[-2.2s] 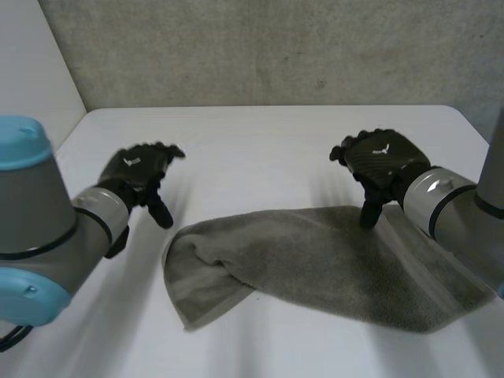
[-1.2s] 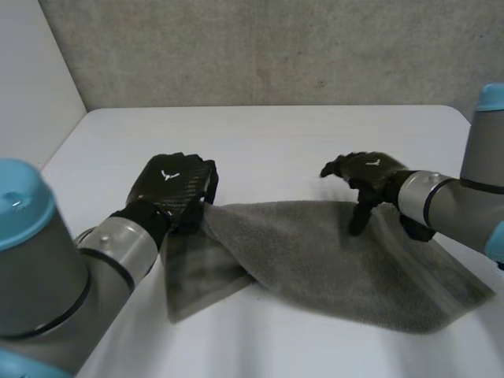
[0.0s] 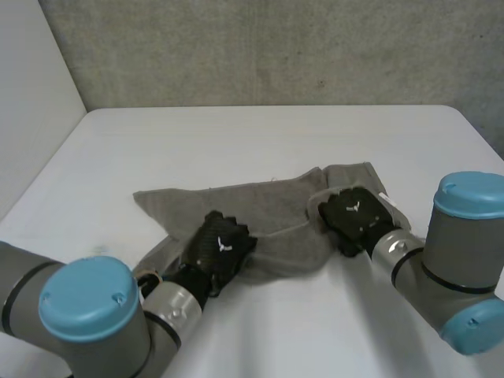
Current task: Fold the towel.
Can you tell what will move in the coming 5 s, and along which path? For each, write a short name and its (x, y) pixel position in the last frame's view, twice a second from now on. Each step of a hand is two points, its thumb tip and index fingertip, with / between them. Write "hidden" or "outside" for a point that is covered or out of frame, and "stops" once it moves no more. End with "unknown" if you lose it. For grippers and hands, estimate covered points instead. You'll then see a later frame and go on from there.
gray towel: (266, 224) (266, 227) (266, 230) (265, 231) (258, 230) (254, 219) (273, 232) (280, 138) (282, 209) stops
left robot hand: (239, 264)/(250, 250) (216, 270)/(227, 252) (192, 276)/(204, 254) (173, 279)/(184, 254) (168, 270)/(180, 244) (152, 235)/(164, 209) (162, 241)/(173, 218) (158, 99)/(167, 73) (173, 248)/(183, 221) (167, 246)/(179, 225) (167, 246)/(179, 225)
right robot hand: (340, 243)/(325, 223) (348, 238)/(327, 209) (356, 232)/(330, 194) (358, 229)/(327, 185) (339, 236)/(304, 197) (348, 200)/(323, 177) (383, 231)/(362, 215) (403, 102)/(391, 79) (361, 255)/(345, 235) (383, 232)/(351, 184) (372, 239)/(339, 211)

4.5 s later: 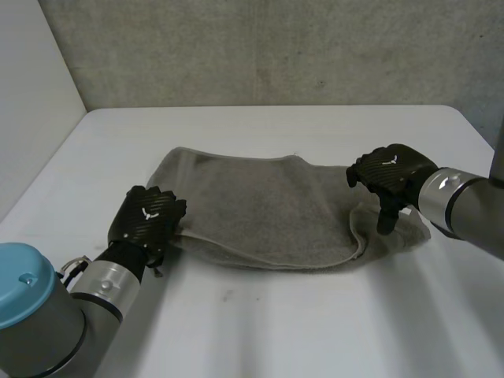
gray towel: (280, 211) (280, 211) (287, 191) (293, 171) (281, 188) (207, 151) (201, 190) (203, 239) (202, 235) (201, 230) (209, 220)
left robot hand: (167, 246)/(179, 225) (167, 246)/(179, 225) (153, 216)/(165, 193) (140, 171)/(152, 145) (154, 119)/(163, 93) (133, 82)/(143, 55) (150, 163)/(166, 135) (166, 218)/(188, 185) (131, 175)/(146, 148) (142, 172)/(160, 140) (136, 171)/(152, 143)
right robot hand: (383, 232)/(351, 184) (372, 239)/(339, 211) (396, 194)/(375, 177) (431, 137)/(415, 117) (419, 112)/(404, 91) (412, 102)/(397, 65) (340, 176)/(322, 146) (240, 228)/(217, 209) (354, 167)/(338, 140) (298, 253)/(256, 201) (301, 201)/(283, 180)

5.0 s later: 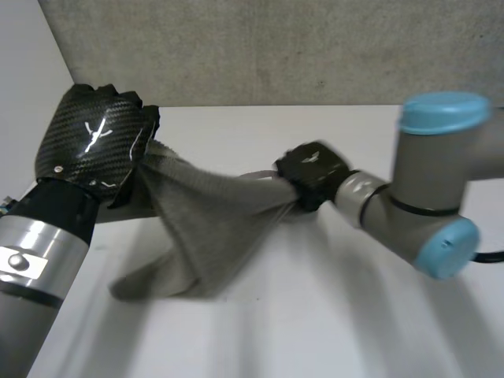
gray towel: (209, 220) (291, 246) (301, 264) (299, 268) (272, 167) (247, 54) (274, 167) (291, 220) (289, 220) (289, 218) (283, 228)
left robot hand: (136, 171)/(152, 143) (180, 213)/(194, 189) (173, 228)/(189, 203) (172, 230)/(189, 204) (170, 235)/(185, 210) outside (151, 226)/(164, 204) (147, 223)/(161, 201) (147, 223)/(161, 201) (146, 216)/(161, 192) (151, 201)/(165, 179)
right robot hand: (301, 201)/(283, 180) (340, 263)/(319, 227) (352, 237)/(319, 176) (343, 272)/(310, 237) (340, 280)/(317, 265) outside (378, 238)/(368, 195) (398, 255)/(390, 212) (380, 281)/(367, 235) (354, 271)/(343, 244) (377, 236)/(364, 215)

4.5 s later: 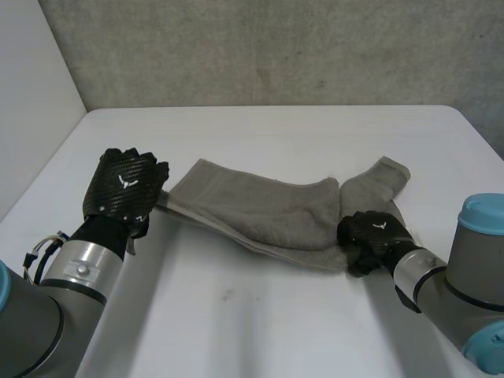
gray towel: (289, 218) (283, 228) (277, 237) (254, 117) (226, 163) (222, 193) (224, 205) (235, 222) (253, 249) (259, 260) (257, 260)
left robot hand: (146, 216)/(161, 192) (151, 201)/(165, 179) (156, 186)/(170, 166) outside (153, 164)/(168, 139) (149, 188)/(164, 161) (145, 217)/(160, 189) (150, 226)/(164, 199) (157, 244)/(172, 218) (160, 253)/(175, 228) (160, 256)/(175, 232)
right robot hand: (354, 271)/(343, 244) (377, 236)/(364, 215) (399, 201)/(385, 186) outside (370, 179)/(350, 120) (346, 176)/(326, 130) (315, 173)/(297, 142) (327, 196)/(305, 163) (320, 212)/(286, 166) (317, 233)/(283, 191) (317, 257)/(290, 230)

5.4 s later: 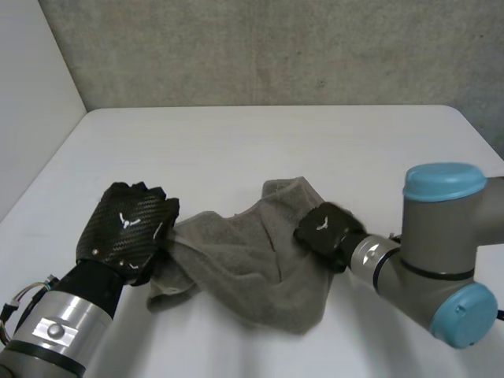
gray towel: (252, 256) (256, 121) (269, 211) (256, 168) (259, 187) (260, 194) (258, 192) (257, 191) (264, 194) (271, 209) (276, 224)
left robot hand: (157, 254)/(172, 229) (70, 85)/(83, 56) (147, 159)/(158, 140) (131, 175)/(143, 157) (132, 216)/(144, 197) (120, 220)/(132, 199) (119, 219)/(131, 199) (119, 223)/(131, 203) (113, 237)/(124, 217) (103, 253)/(117, 232) (100, 251)/(117, 231)
right robot hand: (323, 260)/(302, 242) (472, 66)/(459, 43) (378, 160)/(362, 141) (361, 182)/(344, 161) (359, 229)/(345, 192) (388, 266)/(367, 223) (391, 255)/(372, 224) (390, 236)/(376, 218) (411, 228)/(399, 210) (440, 243)/(424, 224) (458, 253)/(437, 234)

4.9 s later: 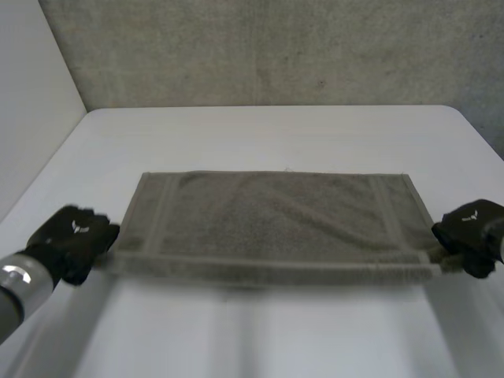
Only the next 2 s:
gray towel: (277, 228) (273, 205) (272, 201) stops
left robot hand: (92, 266)/(110, 246) (133, 190)/(146, 174) (139, 164)/(158, 128) (132, 189)/(155, 148) (128, 204)/(153, 161)
right robot hand: (468, 266)/(445, 246) (420, 202)/(407, 185) (416, 159)/(408, 111) (411, 189)/(398, 163) (396, 201)/(381, 157)

